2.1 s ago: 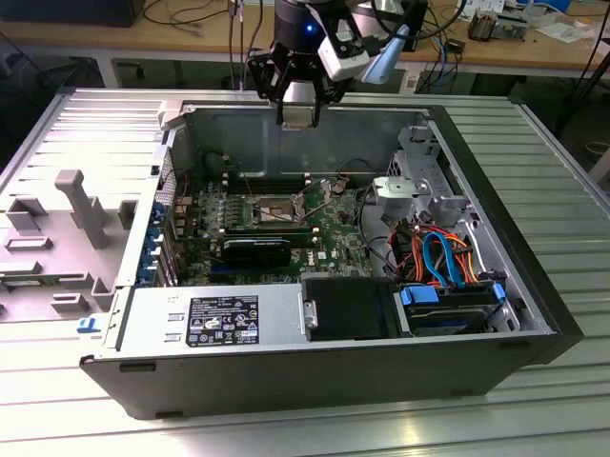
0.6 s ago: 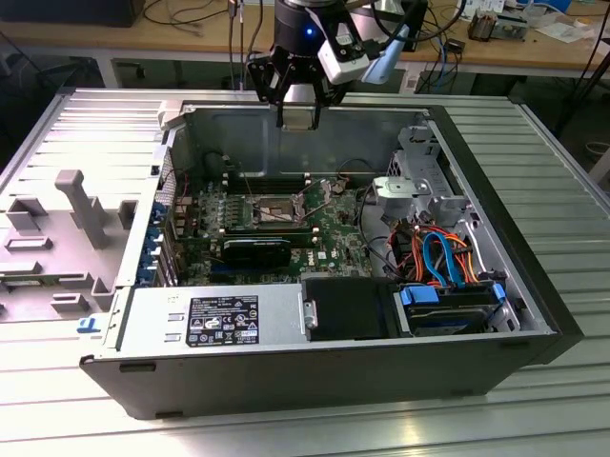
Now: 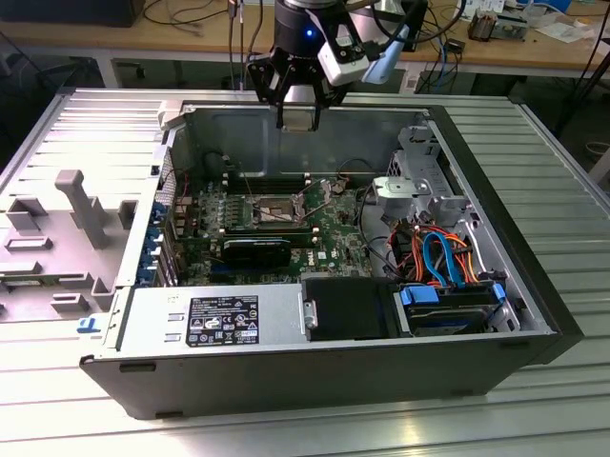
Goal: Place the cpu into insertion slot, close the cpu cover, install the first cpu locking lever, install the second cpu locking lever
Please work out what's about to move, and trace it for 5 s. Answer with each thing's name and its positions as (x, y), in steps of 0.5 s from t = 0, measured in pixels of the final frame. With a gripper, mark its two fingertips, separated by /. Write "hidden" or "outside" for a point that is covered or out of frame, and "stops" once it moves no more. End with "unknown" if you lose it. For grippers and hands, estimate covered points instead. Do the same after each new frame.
square silver cpu: (297, 121) (297, 122) (297, 123) (297, 125) (297, 126) (297, 128) (297, 129) stops
gripper: (312, 126)/(282, 125) (312, 127)/(282, 125) (312, 128)/(282, 127) (312, 129)/(282, 128) (312, 131)/(282, 130) (312, 133)/(282, 132) (312, 134)/(282, 133) (312, 136)/(282, 135) stops

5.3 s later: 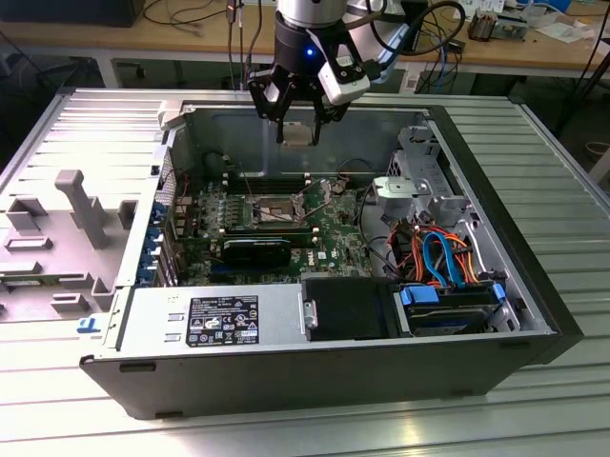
square silver cpu: (297, 135) (297, 137) (297, 138) (297, 140) (297, 141) (297, 143) (297, 144) (297, 144) stops
gripper: (313, 140)/(282, 139) (313, 141)/(282, 140) (312, 142)/(282, 141) (312, 144)/(282, 143) (312, 146)/(282, 145) (312, 147)/(282, 146) (312, 148)/(282, 148) (312, 150)/(282, 149) stops

